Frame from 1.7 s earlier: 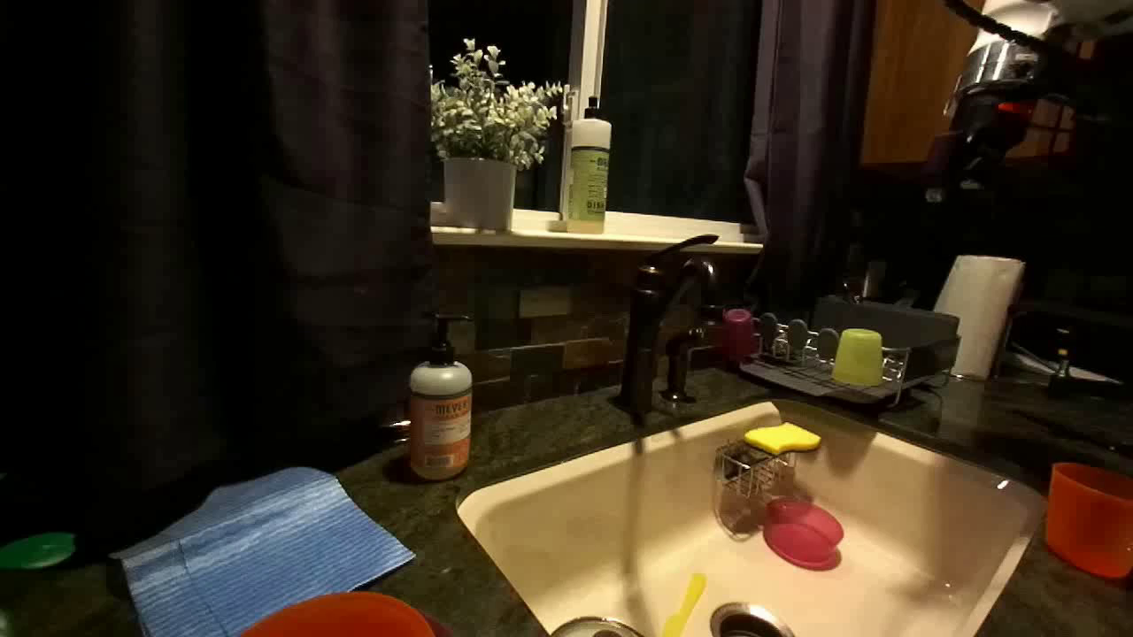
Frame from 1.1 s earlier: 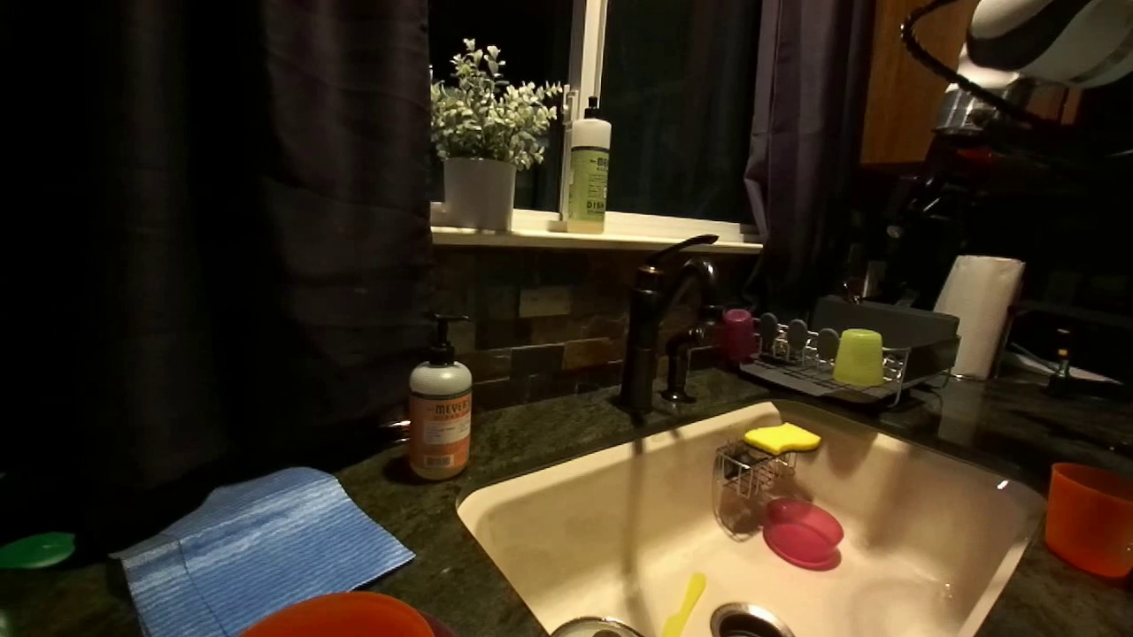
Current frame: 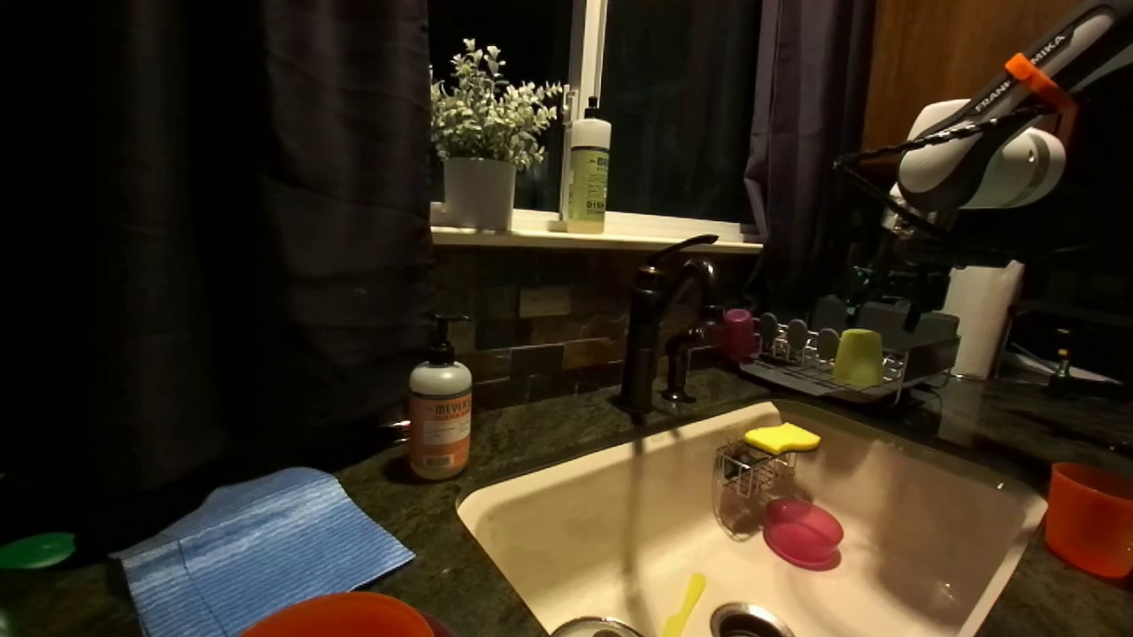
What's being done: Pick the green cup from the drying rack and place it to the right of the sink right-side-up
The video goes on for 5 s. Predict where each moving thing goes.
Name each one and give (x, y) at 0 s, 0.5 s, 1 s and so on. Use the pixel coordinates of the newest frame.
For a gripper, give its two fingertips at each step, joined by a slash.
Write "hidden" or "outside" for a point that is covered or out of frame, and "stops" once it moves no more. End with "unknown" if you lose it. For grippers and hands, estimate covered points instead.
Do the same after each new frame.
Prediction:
green plastic cup: (859, 357) (861, 358) (863, 359) (864, 359) (864, 359) (859, 359) (856, 355) (856, 348) (855, 341) (882, 336) (908, 330)
black robot gripper: (846, 318)/(908, 331) (842, 323)/(902, 334) (840, 327)/(899, 337) (838, 327)/(897, 338) (836, 327)/(888, 339) (834, 335)/(892, 346) (835, 334)/(891, 344) (837, 327)/(886, 338) (839, 320)/(882, 331) (864, 314)/(911, 326) (888, 308)/(941, 322)

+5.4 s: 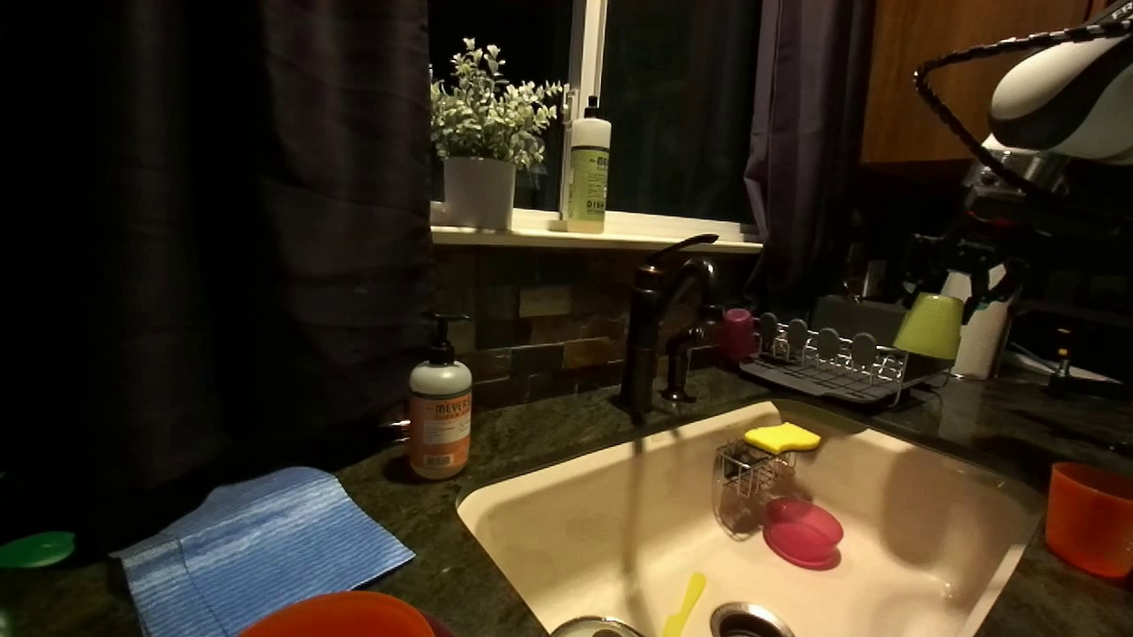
green plastic cup: (929, 326) (961, 349) (984, 386) (984, 397) (984, 407) (978, 410) (971, 412) stops
black robot gripper: (908, 303)/(965, 318) (938, 326)/(995, 344) (958, 363)/(1020, 379) (959, 374)/(1018, 390) (959, 386)/(1016, 402) (952, 384)/(1010, 400) (943, 380)/(1003, 396) (939, 373)/(998, 390) (938, 367)/(997, 385) (939, 372)/(999, 389) (940, 384)/(1002, 400)

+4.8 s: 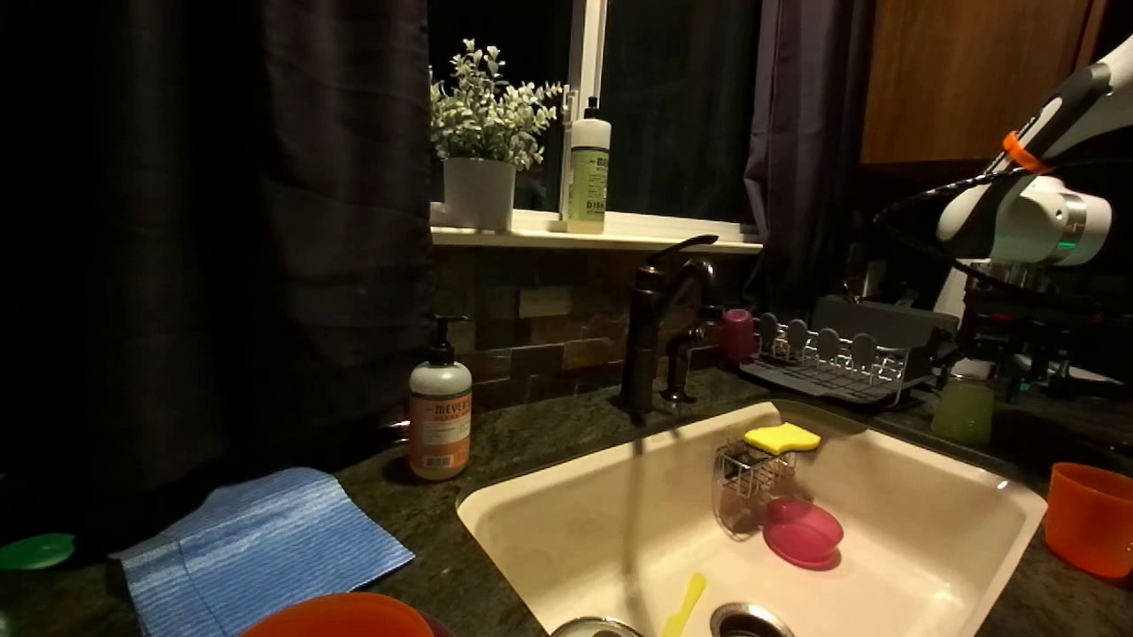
green plastic cup: (963, 412) (963, 412) (965, 412) (966, 412) (969, 411) (959, 403) (960, 395) (973, 396) (982, 393) (995, 396) (1002, 406)
black robot gripper: (940, 380)/(1000, 396) (940, 388)/(1004, 403) (940, 393)/(1007, 406) (940, 397)/(1007, 410) (941, 398)/(1005, 409) (932, 390)/(990, 400) (932, 382)/(991, 389) (943, 385)/(1003, 384) (952, 382)/(1011, 377) (965, 385)/(1024, 379) (970, 395)/(1031, 389)

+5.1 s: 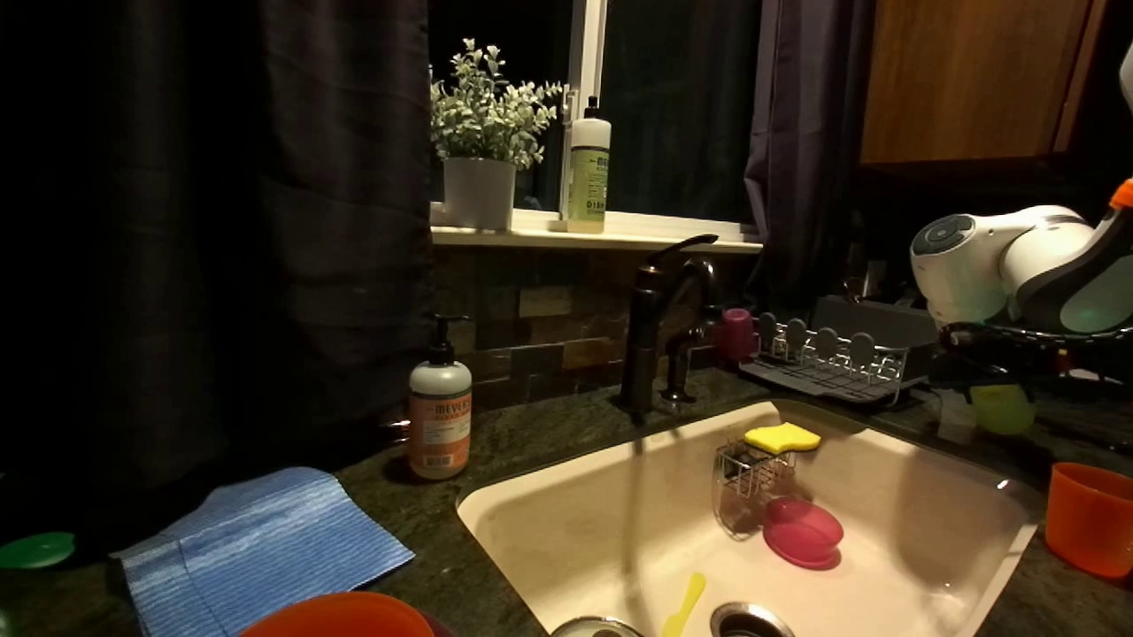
green plastic cup: (1002, 409) (999, 420) (1012, 427) (1027, 433) (1035, 437) (1027, 433) (1014, 429) (1001, 424) (999, 423) (1002, 424) (1012, 427)
black robot gripper: (970, 398)/(1032, 393) (960, 401)/(1039, 403) (950, 397)/(1058, 403) (949, 400)/(1066, 407) (955, 393)/(1068, 400) (970, 387)/(1061, 394) (979, 380)/(1058, 392) (980, 373)/(1053, 390) (968, 372)/(1036, 387) (963, 380)/(1026, 392) (969, 387)/(1034, 396)

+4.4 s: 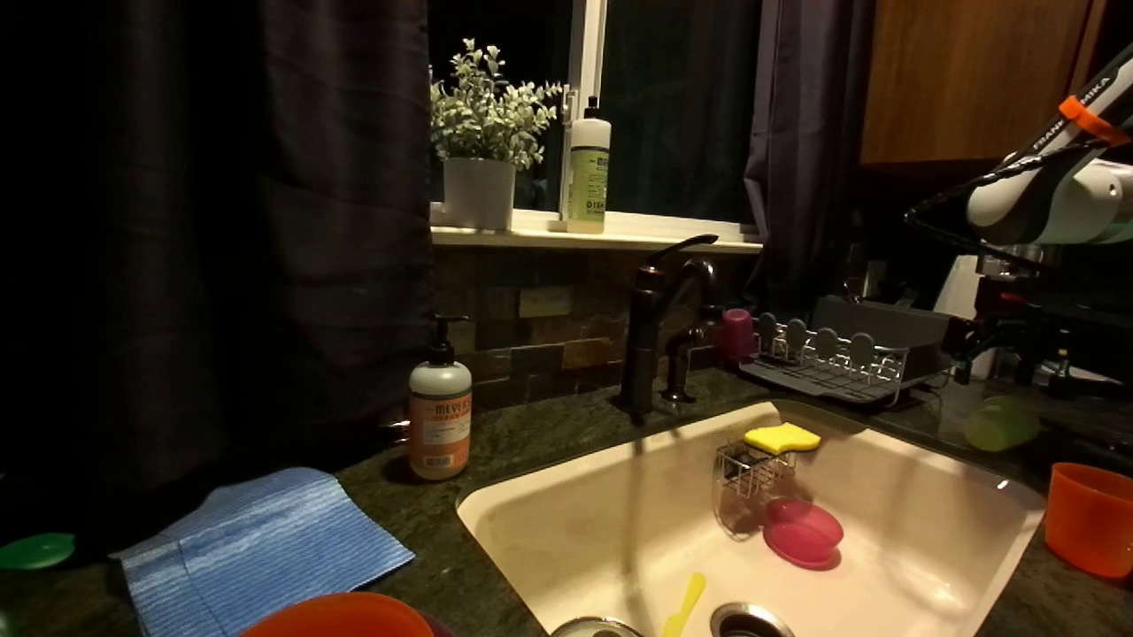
green plastic cup: (1000, 423) (1010, 427) (1020, 430) (1028, 434) (1024, 434) (1020, 434) (1027, 434) (1035, 434) (1037, 429) (1022, 410) (1000, 380)
black robot gripper: (961, 379)/(1025, 391) (968, 386)/(1032, 395) (975, 393)/(1039, 399) (981, 400)/(1046, 404) (979, 404)/(1047, 407) (977, 408)/(1048, 410) (987, 409)/(1050, 409) (996, 410)/(1052, 408) (999, 406)/(1049, 402) (983, 388)/(1033, 381) (963, 358)/(1014, 350)

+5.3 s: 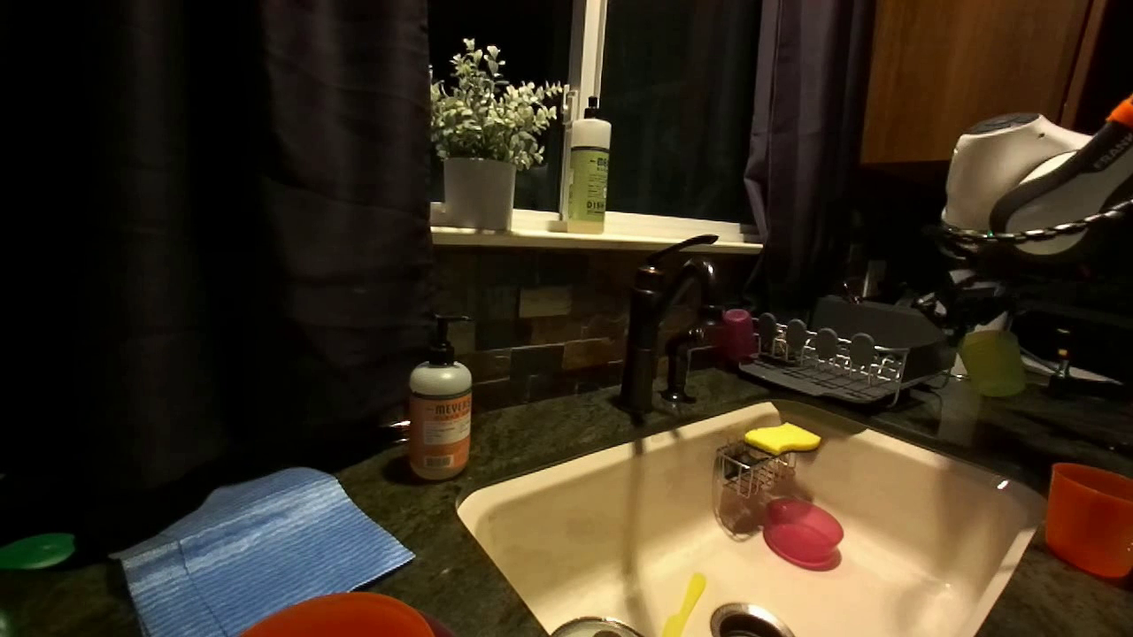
green plastic cup: (993, 363) (997, 371) (998, 380) (995, 391) (990, 399) (982, 404) (972, 405) stops
black robot gripper: (956, 343)/(1009, 333) (964, 348)/(1010, 345) (969, 353)/(1011, 354) (967, 363)/(1008, 365) (962, 371)/(1002, 375) (953, 376)/(997, 379) (938, 375)/(996, 379) (925, 357)/(1004, 365) (918, 330)/(1010, 343) (942, 315)/(1033, 322) (975, 293)/(1068, 297)

